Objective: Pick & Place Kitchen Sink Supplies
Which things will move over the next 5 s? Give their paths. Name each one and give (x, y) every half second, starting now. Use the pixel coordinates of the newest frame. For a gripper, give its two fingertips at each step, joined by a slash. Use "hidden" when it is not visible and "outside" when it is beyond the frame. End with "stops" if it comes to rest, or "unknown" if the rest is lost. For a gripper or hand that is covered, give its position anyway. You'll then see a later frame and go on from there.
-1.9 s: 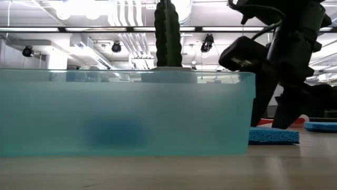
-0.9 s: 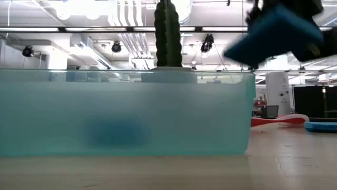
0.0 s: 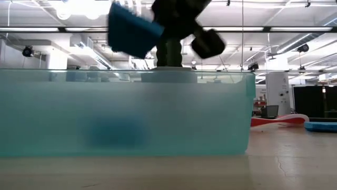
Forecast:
blue sponge: (134, 31) (126, 75) (119, 111) (118, 114) (117, 118) stops
blue sponge: (324, 127) (324, 127) (324, 127) (324, 127) (324, 127) (324, 127) (324, 127) (324, 127) (326, 127) (322, 123) (318, 118)
robot's right gripper: (145, 48)/(145, 48) (129, 93)/(129, 93) (139, 103)/(139, 103) (134, 99)/(141, 103) (140, 39)/(152, 53) (252, 51)/(252, 56) (332, 98)/(319, 89) outside outside outside (328, 116)/(328, 116)

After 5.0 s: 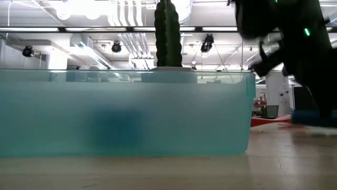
blue sponge: (318, 118) (280, 29) (200, 13) (150, 38) (129, 81) (121, 87) (117, 89) (110, 107) stops
robot's right gripper: (328, 116)/(328, 116) (265, 16)/(265, 16) outside (140, 32)/(140, 32) (126, 62)/(126, 62) (112, 75)/(112, 75) (106, 71)/(112, 74) (102, 22)/(121, 36) outside/(204, 5) outside/(239, 5) (279, 34)/(289, 37)

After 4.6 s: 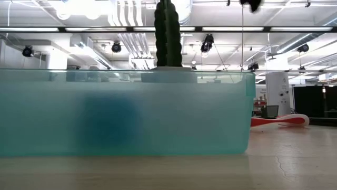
red and white dish brush: (273, 121) (273, 121) (273, 121) (273, 121) (277, 118) (289, 110) (273, 81) hidden hidden hidden hidden
robot's right gripper: (245, 4)/(253, 10) (278, 42)/(286, 46) (291, 93)/(289, 95) (276, 113)/(271, 111) (280, 132)/(273, 130) (280, 115)/(279, 115) (284, 87)/(283, 87) (228, 56)/(228, 57) (189, 62)/(190, 62) (187, 91)/(187, 91) (191, 100)/(192, 100)

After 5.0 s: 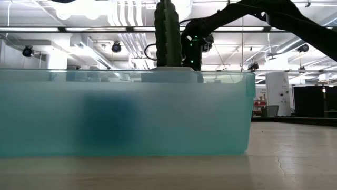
green dish brush: hidden hidden hidden hidden hidden hidden hidden (253, 108) (263, 109) (243, 90) (215, 67)
robot's right gripper: (191, 100)/(192, 100) (192, 101)/(193, 101) (194, 80)/(198, 82) (211, 67)/(218, 70) (231, 88)/(240, 89) (233, 105)/(243, 106) (235, 113)/(245, 115) (240, 120)/(248, 122) (244, 116)/(246, 117) (236, 99)/(238, 99) (199, 59)/(200, 60)

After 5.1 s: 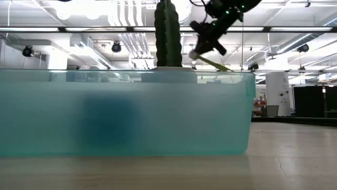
green dish brush: (212, 63) (192, 65) hidden hidden hidden hidden hidden hidden hidden hidden hidden
robot's left gripper: outside outside outside outside outside outside (96, 34)/(104, 24) (89, 71)/(102, 65) (94, 92)/(106, 90) (93, 107)/(106, 105) (87, 118)/(99, 118)
robot's right gripper: (194, 56)/(195, 56) (172, 65)/(173, 66) (177, 93)/(179, 93) (178, 97)/(182, 98) (176, 76)/(183, 79) (177, 35)/(183, 40) outside outside outside outside outside

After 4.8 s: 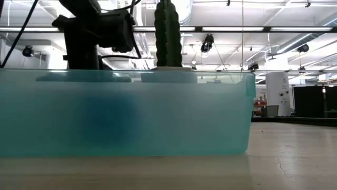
robot's left gripper: (87, 116)/(100, 115) (91, 119)/(97, 119) (95, 115)/(95, 115) (103, 87)/(104, 87) (118, 37)/(119, 37) outside outside outside outside stops

